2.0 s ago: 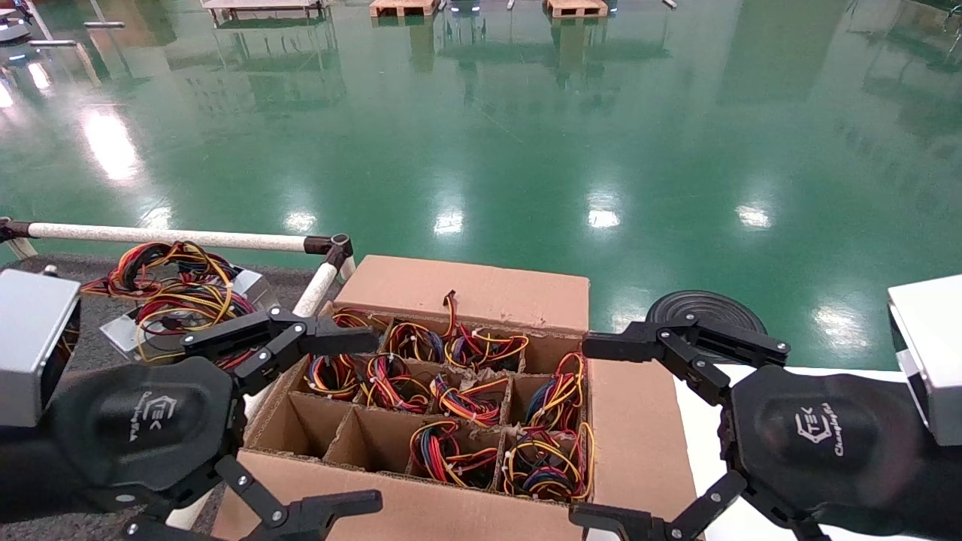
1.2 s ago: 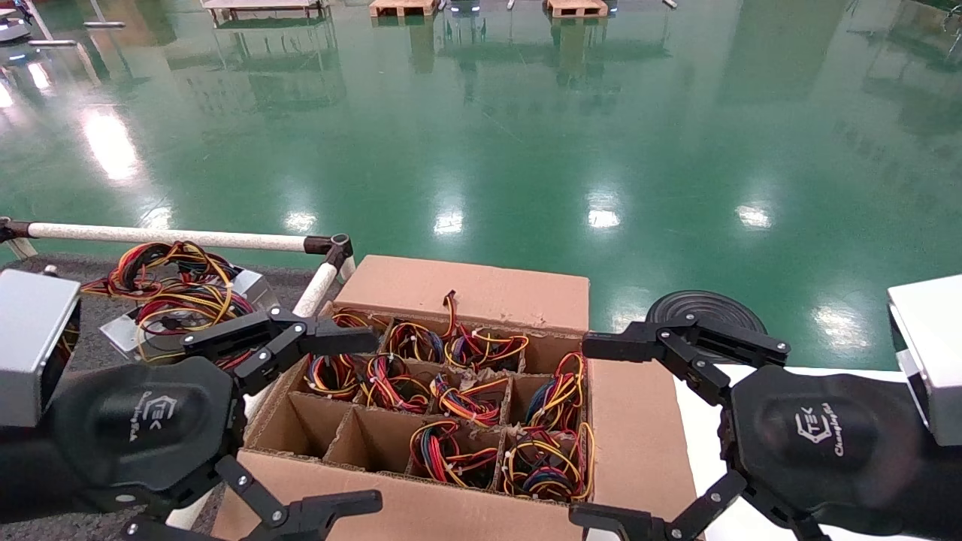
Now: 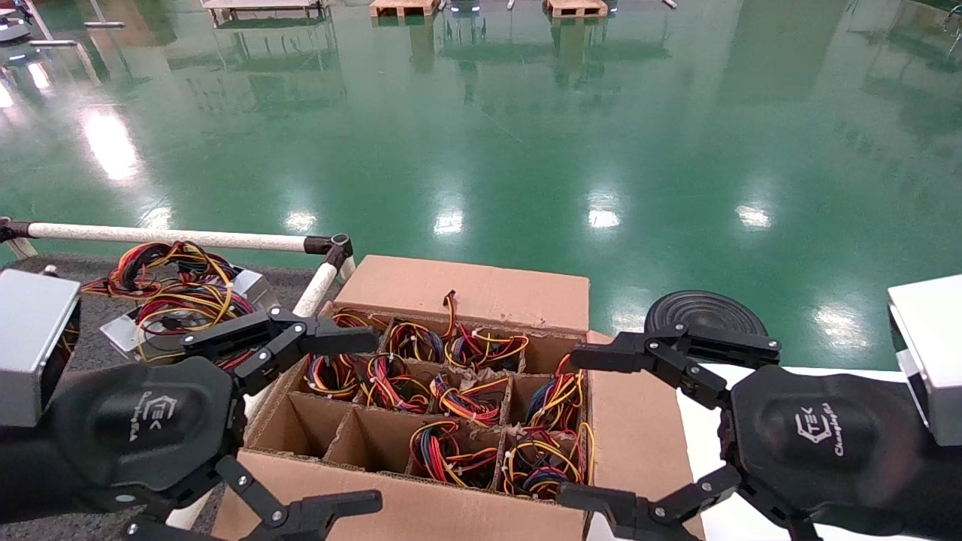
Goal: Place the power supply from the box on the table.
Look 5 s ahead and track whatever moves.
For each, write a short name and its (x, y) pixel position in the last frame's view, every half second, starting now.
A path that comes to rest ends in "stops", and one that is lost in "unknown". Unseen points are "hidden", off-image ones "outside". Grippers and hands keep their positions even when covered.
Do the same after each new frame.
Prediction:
robot's left gripper: (340, 425) (339, 426) (334, 448) (347, 454) (355, 455) (373, 449) (379, 434) (380, 416) (381, 408) (394, 402) (406, 404)
robot's right gripper: (702, 464) (688, 461) (678, 459) stops

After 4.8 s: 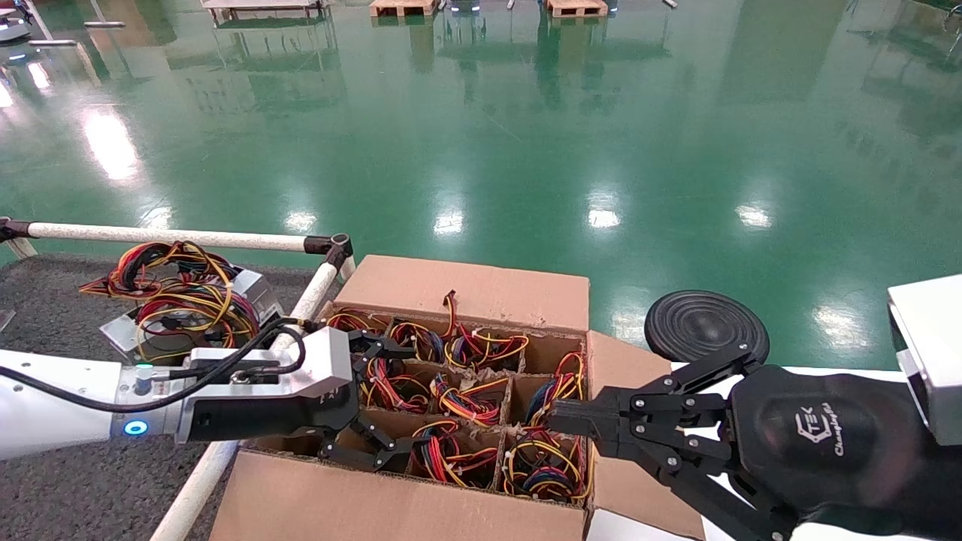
grey power supply with coloured cables: (471, 424) (471, 424) (471, 424) (471, 424) (471, 424) (471, 424) (472, 424) (473, 419) (475, 409) (476, 357) (447, 277)
robot's left gripper: (402, 402) (409, 404) (415, 403) (419, 397) (425, 397) (431, 401) (439, 403) (444, 401) (446, 364) (452, 267) (428, 154)

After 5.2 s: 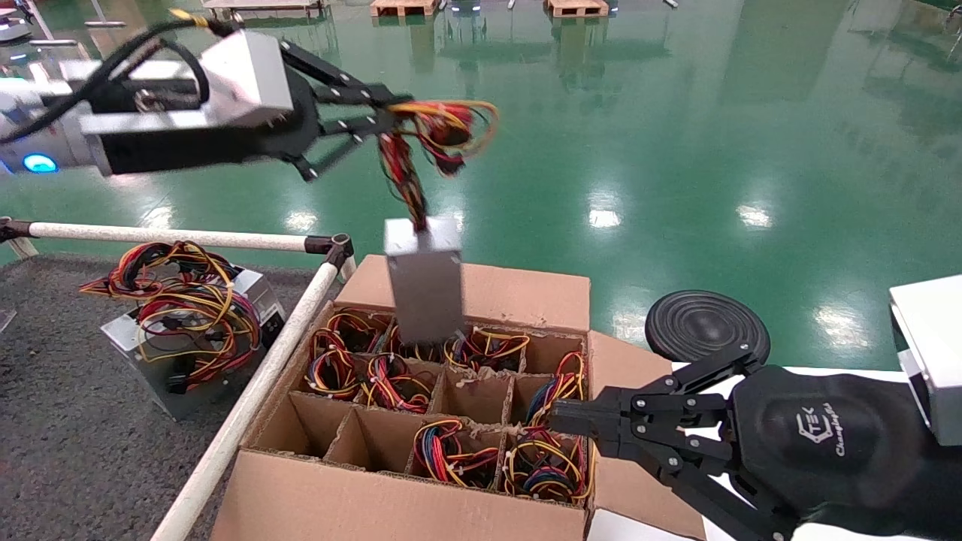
grey power supply with coloured cables: (428, 245) (313, 163) (205, 136) (118, 160) (80, 200) (87, 236) (128, 254) (165, 259) (176, 272) (169, 283) (158, 294)
robot's left gripper: (398, 121) (289, 29) outside (78, 11) (23, 81) (25, 127) (77, 144) (125, 154) (137, 181) (96, 213) (27, 253)

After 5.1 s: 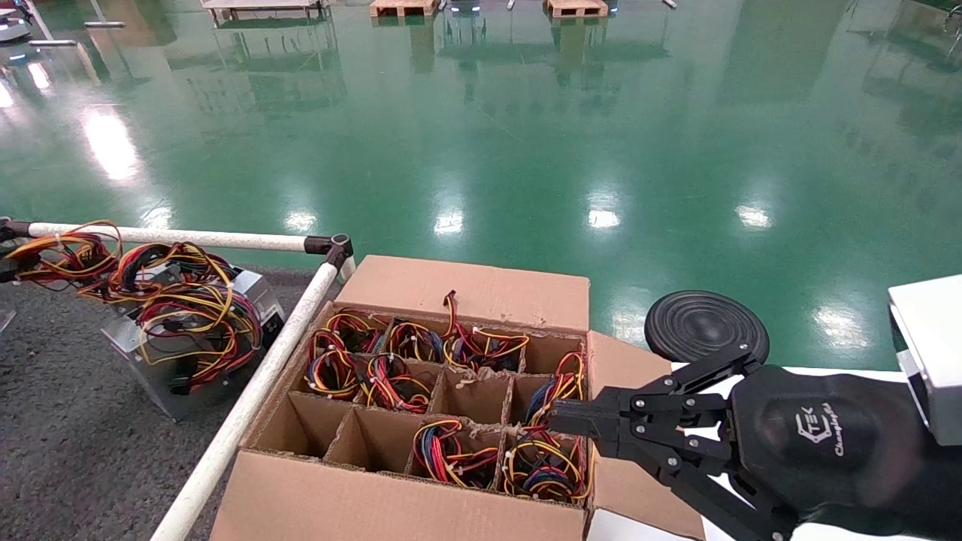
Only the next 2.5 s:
robot's left gripper: (28, 256) (43, 257) (77, 252) (88, 250) (95, 189) (152, 142)

